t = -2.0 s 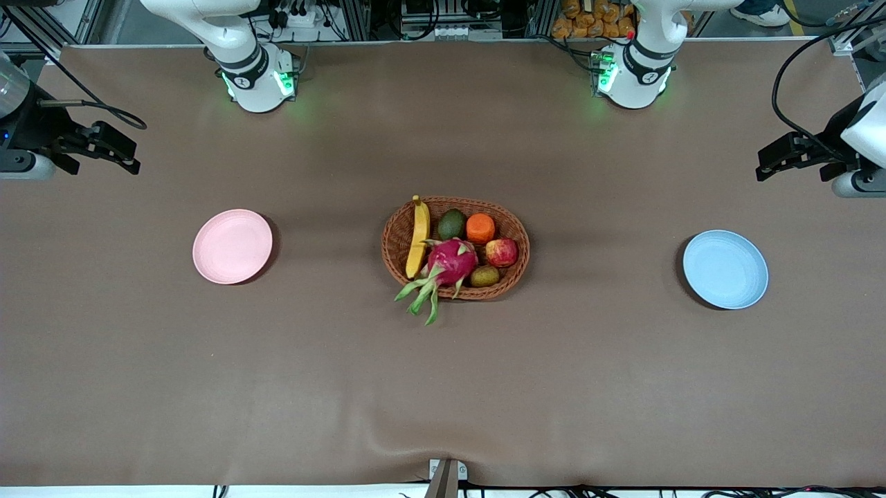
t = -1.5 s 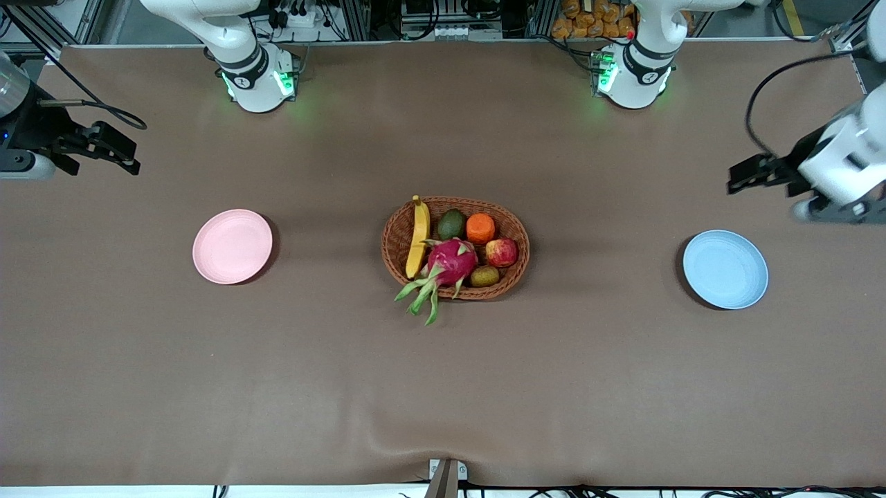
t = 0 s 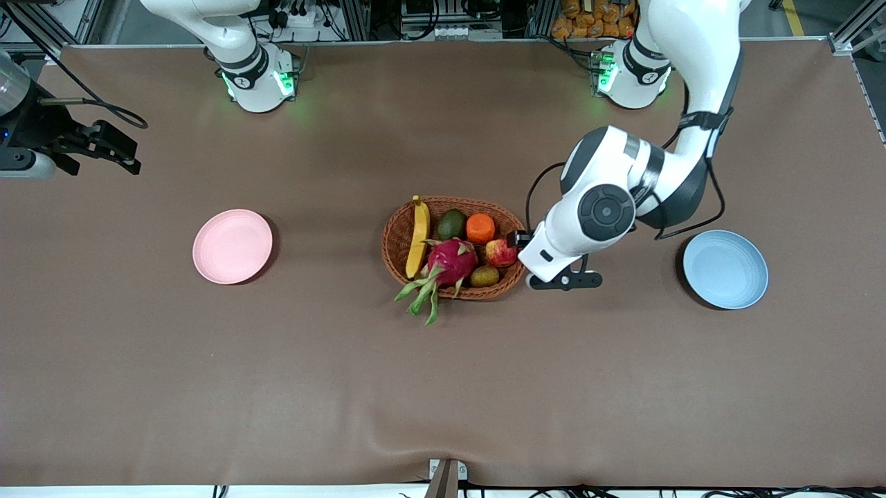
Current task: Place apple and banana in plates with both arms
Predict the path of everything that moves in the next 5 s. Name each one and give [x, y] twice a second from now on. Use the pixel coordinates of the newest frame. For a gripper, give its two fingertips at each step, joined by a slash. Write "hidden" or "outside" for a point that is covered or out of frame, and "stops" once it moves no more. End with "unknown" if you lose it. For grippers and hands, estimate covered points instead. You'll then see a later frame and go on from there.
red apple: [501, 253] [501, 253] hidden hidden hidden hidden [501, 249] [515, 248] [568, 250] [633, 255] [696, 260]
robot's left gripper: [519, 243]/[561, 242] [493, 255]/[532, 251] [480, 256]/[517, 251] [478, 256]/[515, 250] [479, 257]/[515, 251] [484, 257]/[513, 252] [486, 255]/[510, 251] [502, 249]/[527, 245] [563, 254]/[591, 252] [639, 264]/[667, 267] [713, 261]/[739, 267]

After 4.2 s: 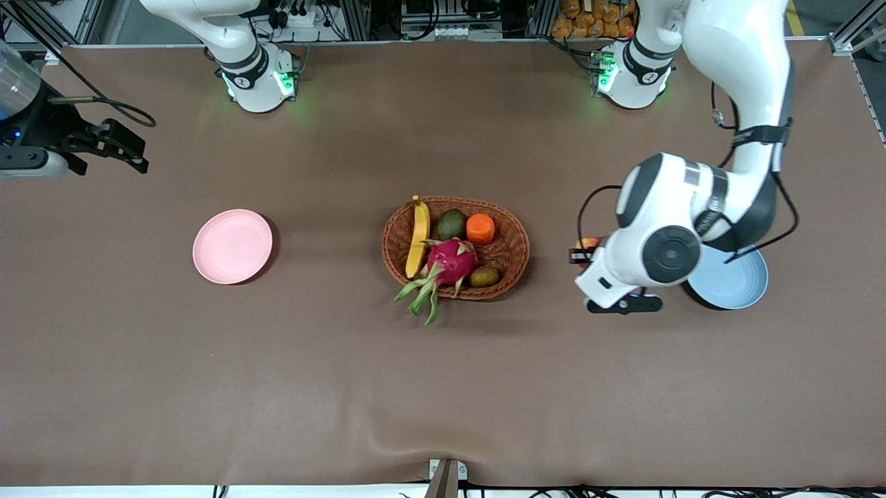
red apple: [591, 252] [654, 257] [718, 261] [728, 258] [725, 254] [714, 249] stops
robot's left gripper: [582, 256]/[610, 255] [669, 265]/[696, 268] [727, 260]/[752, 267] [723, 257]/[746, 264] [717, 257]/[748, 267] [720, 267]/[760, 281] [732, 271]/[778, 286] [745, 264]/[797, 279] [734, 249]/[790, 262] [748, 201]/[805, 205] [756, 157]/[814, 158]
robot's right gripper: [89, 170]/[145, 169] [95, 168]/[151, 166] [96, 168]/[152, 166] [151, 185]/[203, 178] [317, 199]/[362, 189] [381, 212]/[421, 202] [396, 209]/[432, 199] [399, 206]/[428, 198] [405, 205]/[420, 201] stops

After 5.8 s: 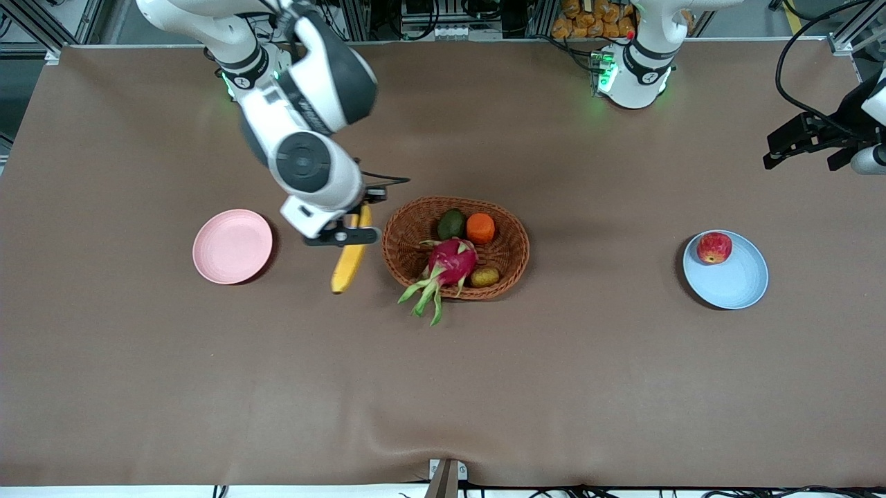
yellow banana: [353, 249] [250, 253] [201, 257] [205, 257] [216, 253] [224, 246] [227, 242] stops
robot's right gripper: [353, 200]/[360, 200] [256, 201]/[264, 202] [195, 209]/[203, 210] [201, 215]/[207, 216] [221, 217]/[227, 218] [225, 207]/[232, 207] [226, 202]/[232, 202] [230, 206]/[237, 206] [210, 203]/[243, 204] [170, 198]/[214, 200] [132, 198]/[183, 199]

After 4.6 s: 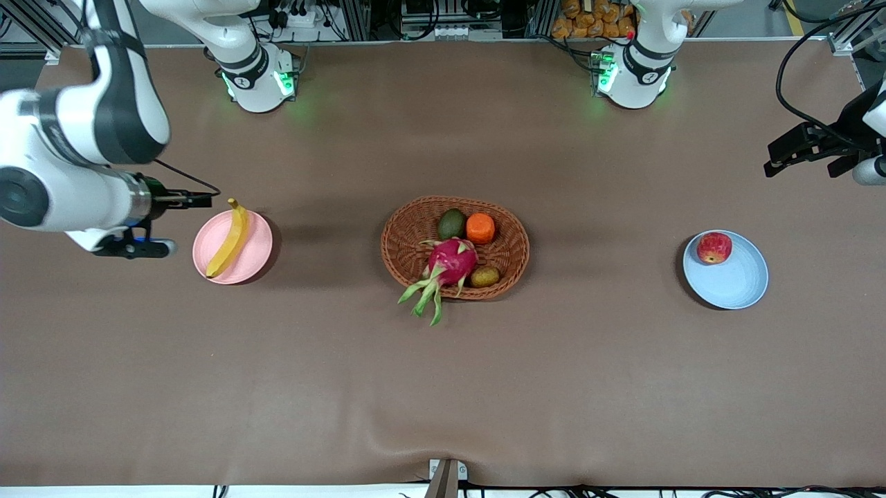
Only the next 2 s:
robot's right gripper: [161, 198]/[206, 199] [124, 197]/[176, 198] [102, 197]/[158, 196] [86, 202]/[145, 200] [90, 194]/[146, 194]

